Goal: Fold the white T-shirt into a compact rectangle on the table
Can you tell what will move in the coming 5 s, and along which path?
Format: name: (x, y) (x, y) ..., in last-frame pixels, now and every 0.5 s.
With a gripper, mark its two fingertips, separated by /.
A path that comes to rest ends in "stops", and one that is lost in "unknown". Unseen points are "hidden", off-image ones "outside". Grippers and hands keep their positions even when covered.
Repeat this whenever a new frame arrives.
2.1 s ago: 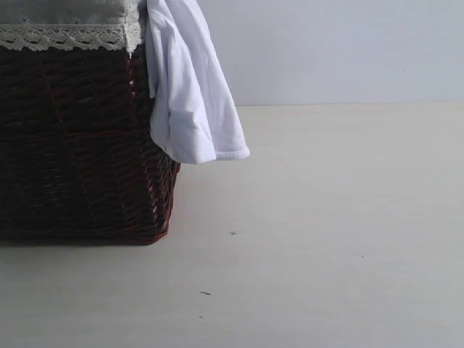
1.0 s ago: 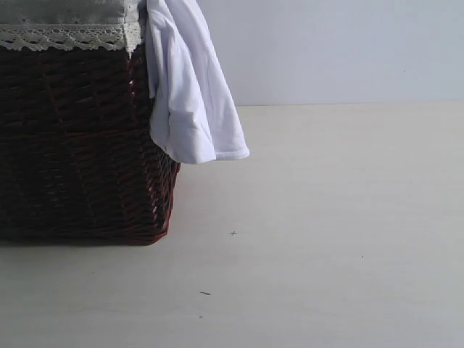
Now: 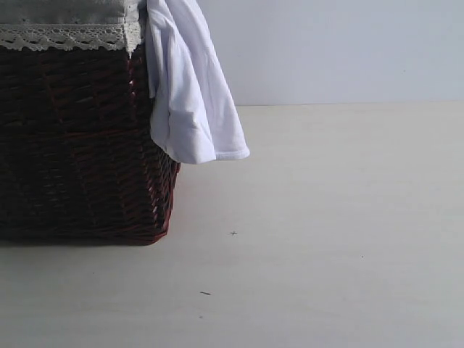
white T-shirt: (190, 87) (190, 87) (190, 87) (190, 87) (190, 85) (195, 72) (214, 38) hidden hidden hidden hidden
dark wicker basket: (78, 122) (78, 122) (78, 122) (78, 122) (78, 122) (77, 123) (74, 122) (93, 122) (112, 123) stops
right gripper: outside outside (298, 35)/(299, 20) (196, 70)/(207, 57) (204, 84)/(202, 71) (199, 54)/(199, 43) outside outside outside outside outside

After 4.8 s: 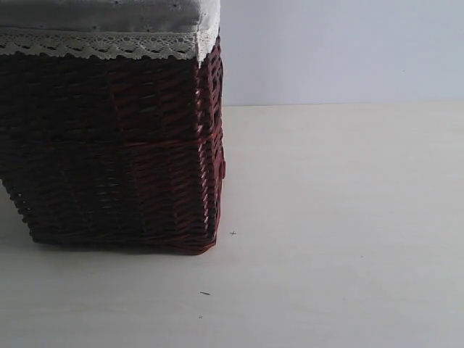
white T-shirt: hidden (315, 15) (366, 100) (351, 120) (317, 176) (304, 202) stops
dark wicker basket: (111, 124) (113, 123) (111, 124) (110, 124) (110, 124) (110, 124) (110, 124) (120, 103) (127, 87) stops
left gripper: outside outside outside outside outside outside (58, 150)/(59, 161) (109, 128)/(112, 138) (124, 81)/(127, 91) (59, 29)/(62, 40) (62, 52)/(65, 64)
right gripper: outside outside outside outside (351, 7)/(358, 1) (394, 14)/(447, 1) (392, 2)/(396, 1) (373, 4)/(379, 1) (376, 22)/(377, 12) (422, 110)/(414, 80) (383, 196)/(406, 192)

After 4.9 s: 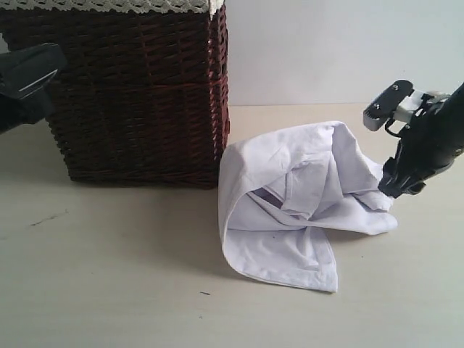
white T-shirt: (304, 202) (304, 202) (304, 202) (332, 181) (360, 161) (380, 154) (389, 167) (397, 181) (402, 189) stops
left gripper: (61, 51)/(64, 62) (66, 58)/(69, 70) (66, 57)/(69, 69) (65, 57)/(68, 69) (64, 57)/(67, 68) (69, 66)/(72, 78) (82, 90)/(84, 101) (95, 115)/(97, 125) (115, 134)/(116, 145) (126, 138)/(128, 151) (124, 135)/(125, 146)
right gripper: (384, 192)/(416, 191) (378, 210)/(366, 194) (376, 204)/(369, 185) outside outside outside outside outside (434, 154)/(420, 132) (442, 178)/(438, 168) (443, 197)/(437, 191)

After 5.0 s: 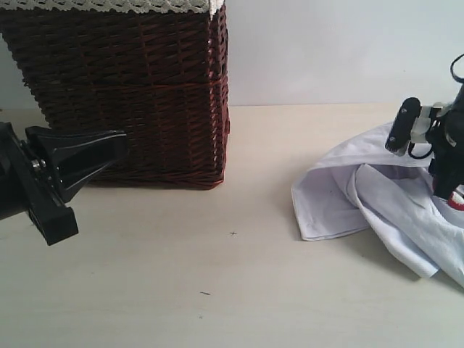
white T-shirt: (402, 190) (406, 179) (409, 171) (407, 174) (407, 173) (402, 171) (378, 179) (344, 192) (331, 226) (326, 233) (324, 231)
left gripper: (124, 135)/(125, 146) (125, 136)/(127, 149) (159, 148)/(162, 162) (314, 198)/(329, 214) (383, 205)/(401, 217) (362, 190)/(371, 201) (294, 176)/(301, 184) (221, 161)/(228, 165) (199, 201)/(209, 207) (196, 182)/(213, 189) (198, 141)/(199, 160)
right gripper: (443, 197)/(437, 191) (434, 123)/(428, 115) (429, 60)/(422, 50) (438, 49)/(430, 37) (435, 47)/(427, 35) (430, 44)/(423, 32) (429, 57)/(420, 41) (431, 78)/(420, 57) (387, 102)/(405, 95) (383, 95)/(413, 97) (397, 91)/(409, 75)

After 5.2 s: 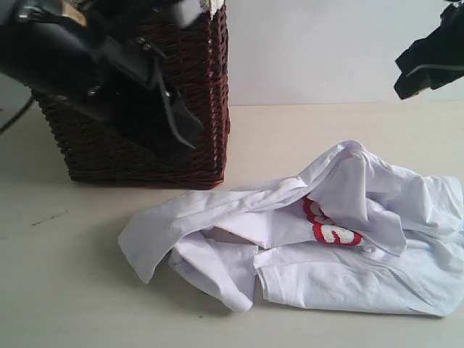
left gripper: (197, 129)/(185, 156) (4, 69)/(9, 91) outside outside outside outside outside outside outside outside outside
right gripper: (400, 95)/(400, 65) (410, 39)/(406, 28) (399, 29)/(397, 16) (399, 28)/(397, 15) (399, 28)/(397, 15) (399, 28)/(397, 15) (399, 28)/(396, 15) (400, 22)/(397, 10) (398, 53)/(396, 35) (389, 150)/(388, 116) (393, 176)/(390, 158)

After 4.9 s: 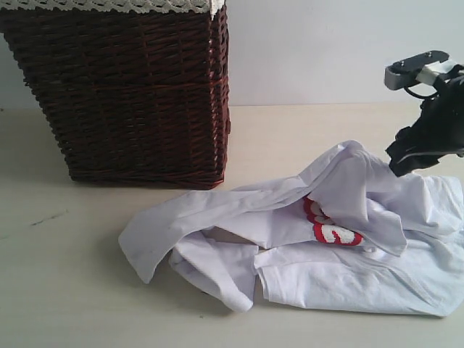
white T-shirt: (323, 233) (323, 236) (332, 221) (332, 221) (332, 221) (332, 221) (332, 220) (335, 204) (335, 207) (334, 217) (334, 217)
right gripper: (396, 173)/(390, 151) (381, 192)/(392, 189) (346, 137)/(353, 122) (364, 130)/(395, 128) (362, 199)/(392, 194) (363, 225)/(360, 207) (370, 198)/(366, 190) (355, 95)/(351, 88) (340, 38)/(356, 35) (340, 51)/(373, 67) (302, 173)/(339, 188)

